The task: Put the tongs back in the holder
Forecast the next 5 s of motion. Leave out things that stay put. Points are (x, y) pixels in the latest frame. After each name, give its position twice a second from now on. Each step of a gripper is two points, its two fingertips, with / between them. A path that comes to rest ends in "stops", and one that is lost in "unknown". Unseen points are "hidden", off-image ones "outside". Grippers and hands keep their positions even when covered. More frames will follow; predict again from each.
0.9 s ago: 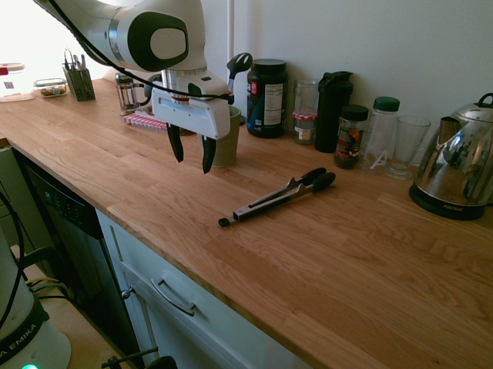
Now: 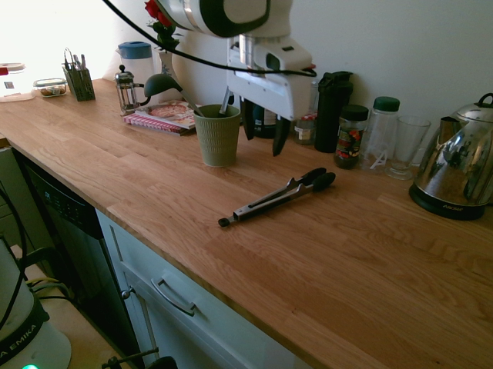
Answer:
metal tongs with black tips: (283, 195) (283, 195) (283, 195) (283, 195) (281, 194) (281, 194) (275, 101) (265, 63) (253, 67) (241, 70) (238, 83)
gripper: (281, 157)/(257, 142) (295, 179)/(272, 163) (297, 189)/(275, 173) (297, 192)/(278, 178) (293, 190)/(283, 183) (291, 187)/(289, 186) (291, 107)/(291, 107) (259, 21)/(259, 21) (244, 26)/(244, 26) (244, 55)/(244, 55) (241, 75)/(241, 75)

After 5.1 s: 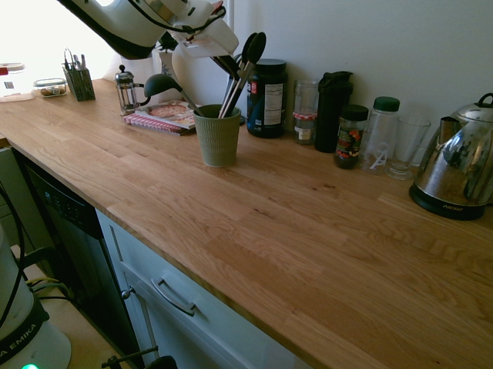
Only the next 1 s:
metal tongs with black tips: (238, 85) (237, 96) (237, 96)
gripper: (240, 77)/(240, 77) (236, 87)/(233, 87) (209, 78)/(197, 74)

